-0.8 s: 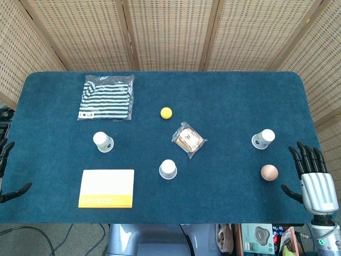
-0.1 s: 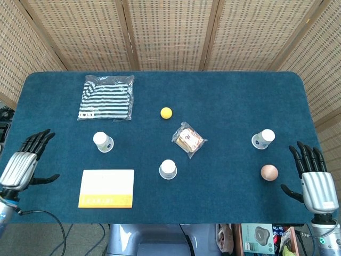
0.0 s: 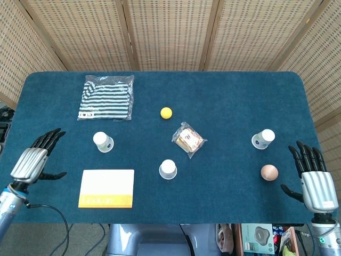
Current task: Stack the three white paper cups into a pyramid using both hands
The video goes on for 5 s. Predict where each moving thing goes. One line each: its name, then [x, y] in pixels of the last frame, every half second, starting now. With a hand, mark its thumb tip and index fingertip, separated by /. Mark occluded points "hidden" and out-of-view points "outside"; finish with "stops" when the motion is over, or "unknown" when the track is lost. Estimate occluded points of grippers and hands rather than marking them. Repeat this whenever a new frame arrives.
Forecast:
white paper cup: [103, 142] [103, 142] [103, 142] [104, 141] [114, 142] [131, 153] [145, 165] [149, 166] stops
left robot hand: [66, 173]/[65, 132] [85, 161]/[88, 125] [98, 152]/[103, 125] [102, 146]/[106, 129] [112, 146]/[116, 132] [128, 157]/[135, 143] [142, 171]/[152, 156] [147, 174]/[163, 154] [139, 175]/[155, 147] [72, 159]/[69, 125] [51, 162]/[43, 127]
right robot hand: [281, 185]/[289, 146] [282, 184]/[291, 145] [283, 183]/[292, 144] [284, 183]/[293, 144] [284, 182]/[293, 143] [284, 183]/[292, 144] [283, 185]/[291, 145] [281, 185]/[289, 146] [281, 185]/[288, 146] [267, 171]/[270, 133] [267, 160]/[267, 129]

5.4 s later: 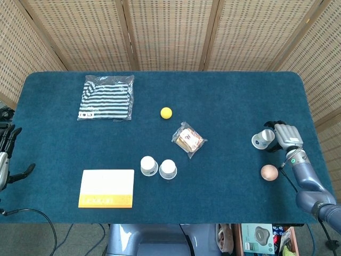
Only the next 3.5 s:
white paper cup: [263, 139] [257, 137] [226, 140] [190, 150] [162, 162] [159, 162] stops
right robot hand: [267, 150]/[265, 125] [259, 143]/[259, 127] [229, 147]/[226, 130] [194, 159]/[186, 140] [165, 171]/[153, 153] [161, 172]/[150, 154] [159, 173]/[142, 148] [167, 164]/[145, 135]

